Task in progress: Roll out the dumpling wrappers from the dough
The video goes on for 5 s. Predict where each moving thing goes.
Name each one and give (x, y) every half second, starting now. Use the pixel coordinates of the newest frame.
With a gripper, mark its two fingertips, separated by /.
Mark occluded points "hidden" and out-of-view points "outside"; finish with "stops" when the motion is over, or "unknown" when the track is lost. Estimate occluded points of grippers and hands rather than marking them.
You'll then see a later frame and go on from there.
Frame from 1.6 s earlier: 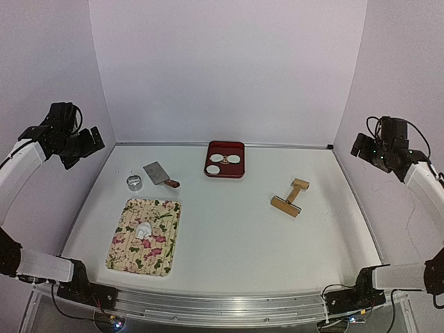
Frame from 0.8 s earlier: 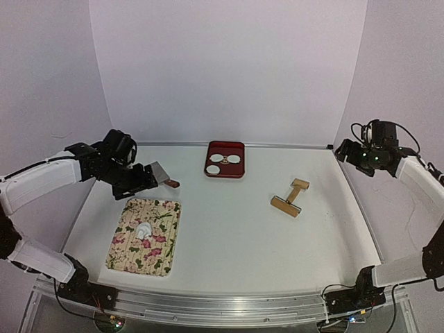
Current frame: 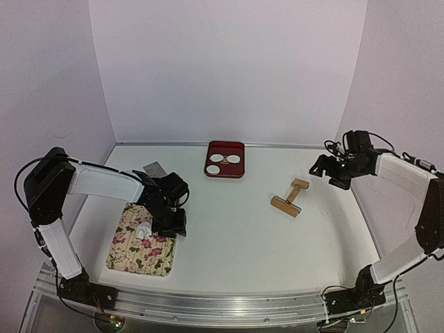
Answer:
floral tray: (144, 236) (161, 238) (177, 239) (191, 241) stops
white dough: (144, 230) (160, 232) (177, 234) (191, 235) stops
wooden dough roller: (291, 198) (291, 198) (291, 198) (291, 198) (291, 197) (292, 188) (293, 168) (288, 154) (280, 159) (273, 160) (254, 160)
left gripper: (185, 235)/(176, 234) (204, 230)/(193, 230) (223, 226)/(209, 226) (241, 219)/(225, 220) (249, 199)/(238, 200) (246, 174)/(240, 175) (257, 158)/(252, 155) (275, 155)/(273, 150) (278, 157)/(282, 151) (269, 159)/(274, 153) (247, 157)/(253, 152)
right gripper: (310, 172)/(330, 182) (305, 178)/(323, 188) (299, 184)/(316, 194) (294, 188)/(308, 199) (291, 186)/(300, 193) (293, 179)/(299, 185) (296, 158)/(300, 166) (292, 142)/(296, 151) (282, 146)/(287, 156) (282, 142)/(289, 156) (285, 132)/(297, 155)

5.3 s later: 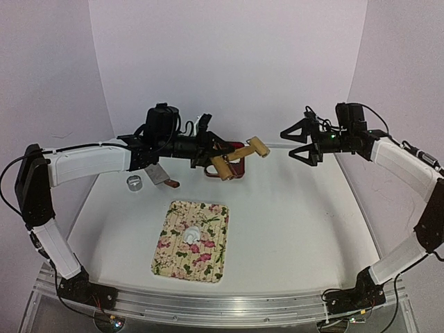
wooden dough roller: (236, 157) (242, 167) (246, 169) (247, 169) (248, 171) (250, 179) (253, 194) (238, 205) (215, 214) (207, 220) (204, 223)
left gripper: (228, 153)/(234, 148) (233, 163)/(238, 158) (237, 165)/(241, 161) (238, 165)/(243, 161) (230, 167)/(237, 161) (200, 172)/(216, 159) (161, 209)/(182, 198) (151, 228)/(172, 222) (152, 231)/(169, 228) (157, 228)/(169, 226) (159, 229)/(168, 227)
right gripper: (281, 135)/(289, 153) (271, 145)/(278, 165) (262, 152)/(266, 168) (257, 157)/(258, 173) (256, 165)/(258, 175) (258, 171)/(261, 180) (259, 184)/(265, 192) (241, 195)/(249, 202) (215, 203)/(224, 210) (207, 210)/(215, 216) (204, 213)/(213, 219)

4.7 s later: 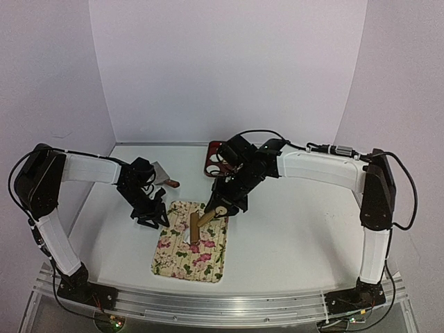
wooden dough roller: (205, 222) (203, 224) (202, 225) (202, 227) (203, 227) (203, 228) (201, 228) (198, 228) stops
right gripper: (205, 212)/(213, 218) (204, 214)/(212, 220) (203, 216)/(212, 222) (202, 218)/(212, 223) (202, 218)/(212, 223) (202, 219)/(211, 223) (201, 219)/(210, 223) (199, 219)/(208, 223) (195, 219)/(204, 224) (196, 220)/(205, 225) (198, 221)/(207, 226)

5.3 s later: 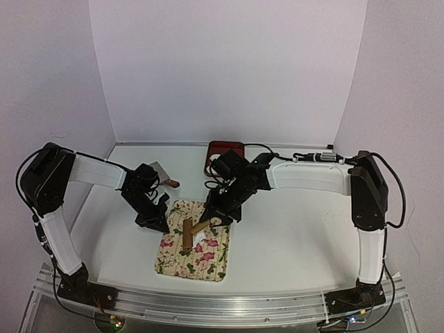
floral tray: (194, 240) (194, 240) (191, 239) (190, 239) (195, 246) stops
white dough: (195, 237) (201, 237) (198, 235) (198, 235) (202, 243) (204, 246) stops
wooden dough roller: (199, 230) (205, 230) (198, 227) (197, 227) (212, 218) (223, 227) (219, 230) (218, 232) (218, 234) (217, 235) (214, 235)
right gripper: (199, 221)/(209, 227) (207, 221)/(216, 227) (199, 219)/(208, 223) (196, 219)/(205, 223) (212, 209)/(222, 214) (222, 218)/(232, 223) (219, 222)/(228, 227) (218, 225)/(227, 229) (217, 226)/(227, 230) stops

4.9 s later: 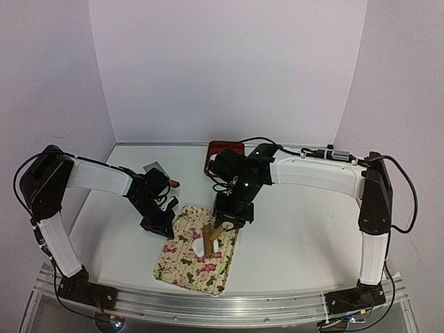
white dough: (205, 246) (202, 247) (200, 247) (196, 247) (194, 247) (193, 246) stops
wooden dough roller: (214, 235) (212, 236) (209, 236) (203, 237) (198, 237) (195, 238) (193, 239) (191, 239) (189, 236) (192, 227) (199, 218)
right gripper: (214, 227)/(224, 231) (211, 227)/(221, 232) (209, 227)/(219, 232) (203, 228)/(213, 233) (199, 229)/(208, 233) (196, 230)/(205, 234) (192, 231)/(202, 234) (189, 231)/(200, 234) (188, 227)/(198, 231) (190, 218)/(201, 222) (196, 209)/(206, 213)

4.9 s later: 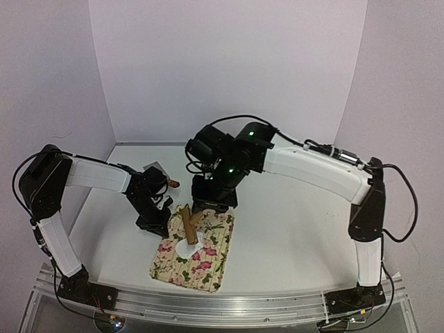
floral tray: (192, 248) (203, 243) (214, 238) (223, 247) (223, 247) (223, 247) (224, 247) (228, 247) (233, 249) (237, 251) (237, 251)
white dough: (189, 245) (198, 241) (206, 237) (219, 247) (219, 247) (219, 247) (220, 247) (226, 248) (233, 251) (238, 253) (238, 253)
wooden dough roller: (195, 220) (223, 206) (252, 192) (256, 193) (255, 195) (251, 201) (247, 202) (244, 202) (245, 207) (249, 218) (250, 233)
left gripper: (166, 237)/(169, 236) (172, 241)/(175, 239) (178, 245)/(181, 243) (179, 246)/(191, 236) (171, 224)/(193, 215) (178, 210)/(198, 212) (193, 221)/(196, 220) (191, 226)/(194, 225) (189, 236)/(193, 235) (191, 238)/(197, 237) (194, 223)/(206, 223)
right gripper: (192, 211)/(203, 214) (221, 197)/(232, 202) (250, 183)/(261, 189) (254, 184)/(265, 190) (254, 186)/(264, 191) (250, 192)/(261, 197) (246, 192)/(257, 198) (244, 192)/(254, 198) (245, 197)/(256, 202) (249, 208)/(260, 214) (249, 224)/(260, 229)

